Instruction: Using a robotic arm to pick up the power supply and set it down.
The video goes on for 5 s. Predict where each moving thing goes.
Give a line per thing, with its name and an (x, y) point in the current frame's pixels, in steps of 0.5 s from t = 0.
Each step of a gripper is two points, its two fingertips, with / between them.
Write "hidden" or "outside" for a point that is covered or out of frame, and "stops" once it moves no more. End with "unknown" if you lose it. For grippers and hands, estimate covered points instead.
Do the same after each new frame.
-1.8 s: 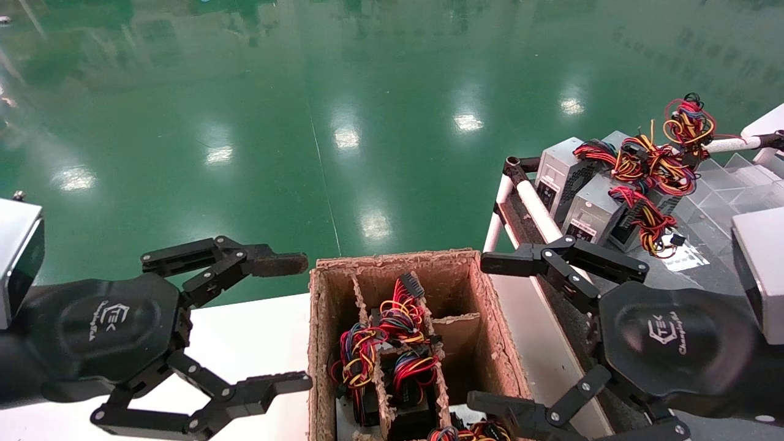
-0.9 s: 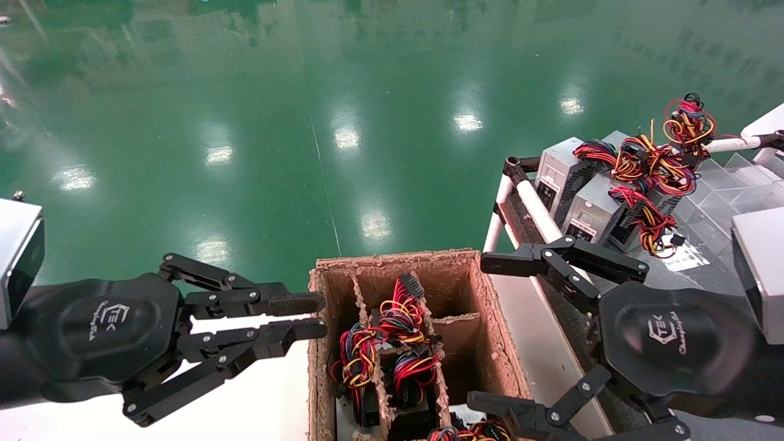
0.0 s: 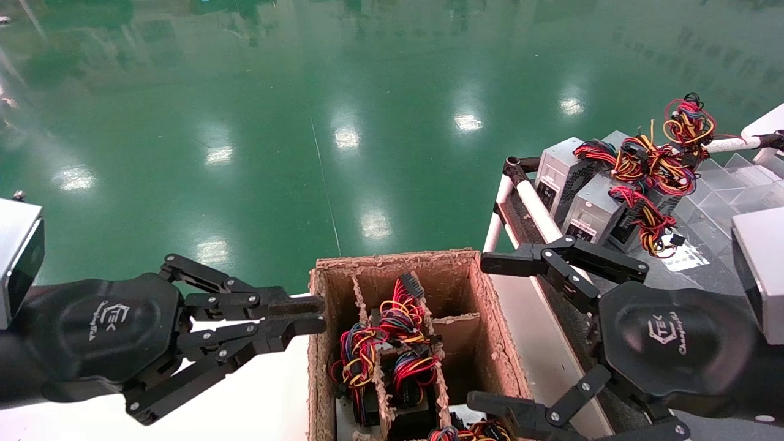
grey power supply with coloured cables: (472, 430) (472, 430) (472, 430) (472, 430) (472, 429) (474, 426) (474, 430) (473, 426) (471, 395) (485, 268) (584, 203)
robot's left gripper: (192, 321)/(193, 311) (187, 337)/(193, 297) (167, 370)/(184, 274) (149, 390)/(175, 262) stops
robot's right gripper: (429, 361)/(446, 253) (434, 362)/(451, 261) outside/(476, 354) outside/(487, 405) outside/(477, 398) (476, 440)/(475, 402) (478, 434)/(478, 422) (476, 419)/(476, 410) (466, 333)/(466, 325) (502, 172)/(504, 165) (622, 70)/(628, 63)

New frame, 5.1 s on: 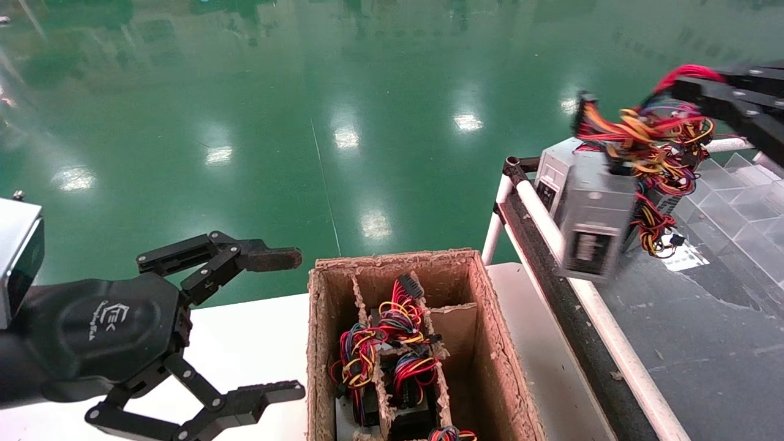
grey power supply with coloured cables: (608, 194) (684, 238) (708, 254) (650, 261) (647, 260) (644, 259) (642, 258) (643, 258) (643, 267) (644, 273) (644, 277)
robot's right gripper: (646, 74)/(651, 67) (734, 123)/(739, 118) (748, 153)/(753, 149) (687, 164)/(692, 160) (660, 152)/(664, 149) (672, 183)/(675, 180) (683, 189)/(688, 185) (679, 180)/(694, 169) (671, 163)/(703, 138) (655, 141)/(698, 104) (594, 165)/(630, 118)

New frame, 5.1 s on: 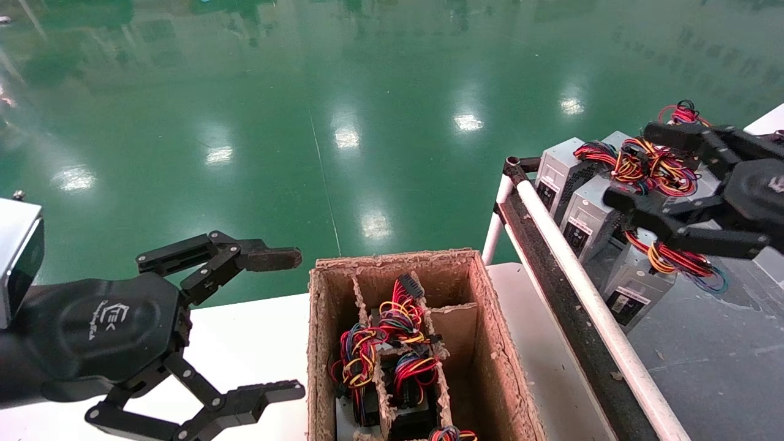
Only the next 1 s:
robot's right gripper: (582, 171)/(616, 123) (522, 218)/(549, 157) (465, 293)/(485, 209)

